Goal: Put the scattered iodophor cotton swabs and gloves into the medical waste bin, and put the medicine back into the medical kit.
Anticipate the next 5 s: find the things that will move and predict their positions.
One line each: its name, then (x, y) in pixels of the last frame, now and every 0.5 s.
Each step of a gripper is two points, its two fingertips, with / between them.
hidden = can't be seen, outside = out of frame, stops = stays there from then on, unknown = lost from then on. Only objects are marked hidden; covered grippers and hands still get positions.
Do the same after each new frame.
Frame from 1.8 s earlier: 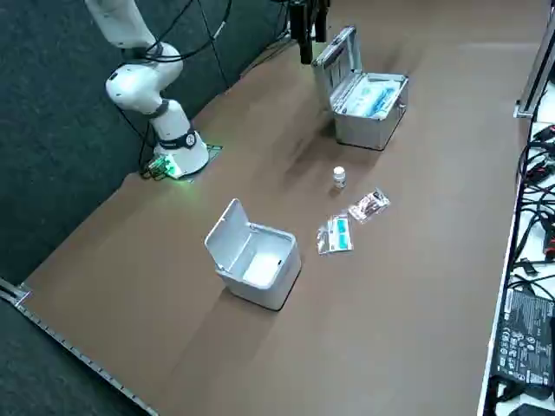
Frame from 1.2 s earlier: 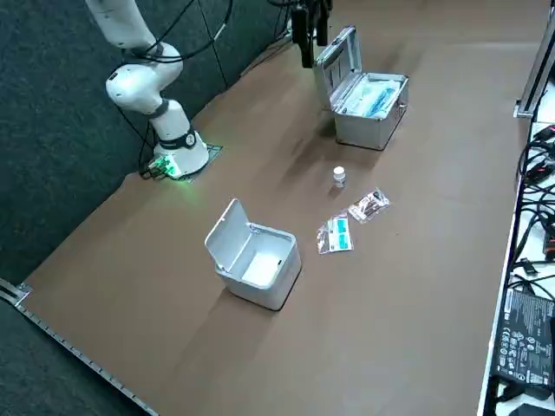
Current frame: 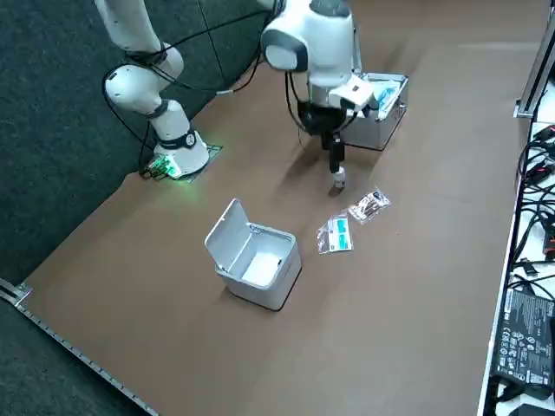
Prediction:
clear glove packet with blue and white label: (336, 234) (336, 234) (336, 234) (336, 234) (336, 234) (335, 233) (335, 232) (330, 231) (301, 229) (277, 235) (270, 249)
black two-finger gripper: (335, 172)/(340, 159) (338, 188)/(334, 176) (341, 205)/(329, 193) (343, 218)/(326, 208) (343, 222)/(328, 215) (341, 219)/(330, 213) (340, 216)/(333, 212) (334, 213)/(331, 210) (308, 209)/(305, 207) (285, 214)/(282, 212) (281, 223)/(279, 220)

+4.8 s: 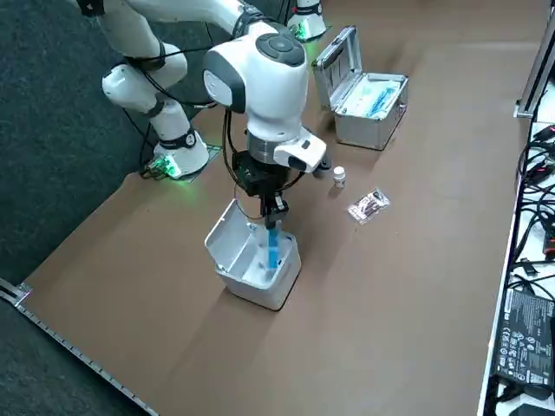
black two-finger gripper: (271, 229)/(269, 226) (301, 212)/(300, 206) (330, 196)/(331, 186) (360, 179)/(362, 166) (364, 183)/(377, 167) (366, 187)/(378, 174) (366, 192)/(376, 182) (368, 194)/(376, 187) (370, 193)/(376, 188) stops

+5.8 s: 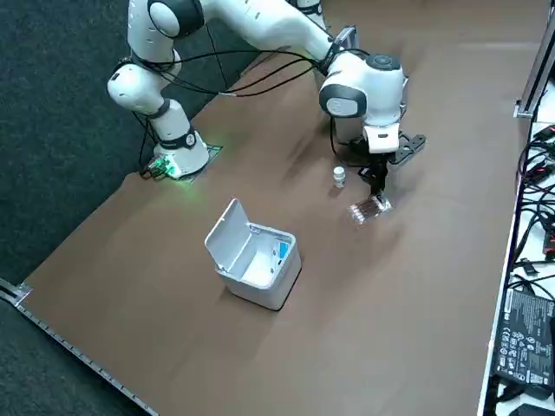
clear packet of brown iodophor swabs: (370, 209) (374, 207) (378, 204) (365, 206) (344, 210) (321, 218) (292, 233) (263, 249) stops
black two-finger gripper: (376, 195)/(379, 192) (378, 191)/(382, 187) (381, 186)/(385, 183) (365, 185)/(369, 181) (339, 185)/(344, 181) (311, 190)/(316, 187) (277, 205)/(282, 203) (242, 221)/(247, 219) (275, 198)/(281, 192) (308, 176)/(315, 165) (337, 159)/(344, 145)

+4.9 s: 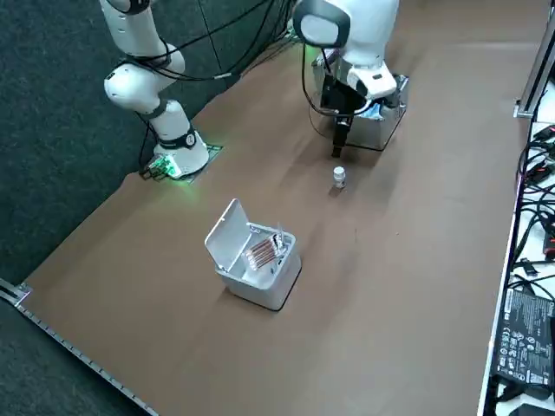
small white medicine bottle: (339, 177) (339, 177) (339, 177) (340, 177) (341, 177) (360, 150) (369, 129) (376, 109) (382, 90) (386, 89) (389, 91)
black two-finger gripper: (336, 157)/(343, 142) (342, 172)/(346, 158) (340, 181)/(342, 167) (341, 183)/(342, 171) (342, 184)/(343, 173) (358, 153)/(362, 144) (367, 132)/(372, 123) (373, 113)/(379, 105) (379, 95)/(386, 86) (382, 95)/(392, 84) (385, 98)/(397, 85)

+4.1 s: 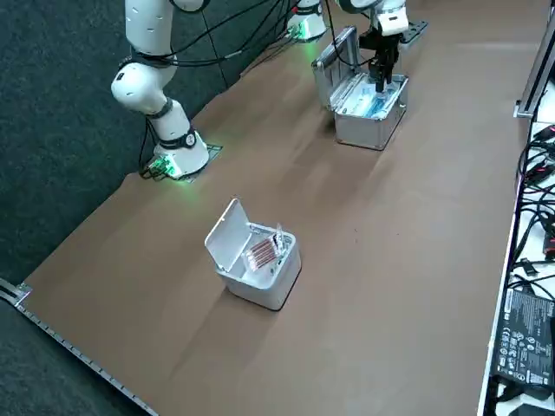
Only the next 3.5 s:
small white medicine bottle: (383, 87) (386, 89) (389, 92) stops
black two-finger gripper: (380, 92)/(388, 83) (383, 95)/(393, 84) (386, 98)/(397, 85) (385, 96)/(397, 80) (376, 81)/(388, 65) (368, 66)/(378, 49) (339, 55)/(353, 37) (320, 49)/(336, 29)

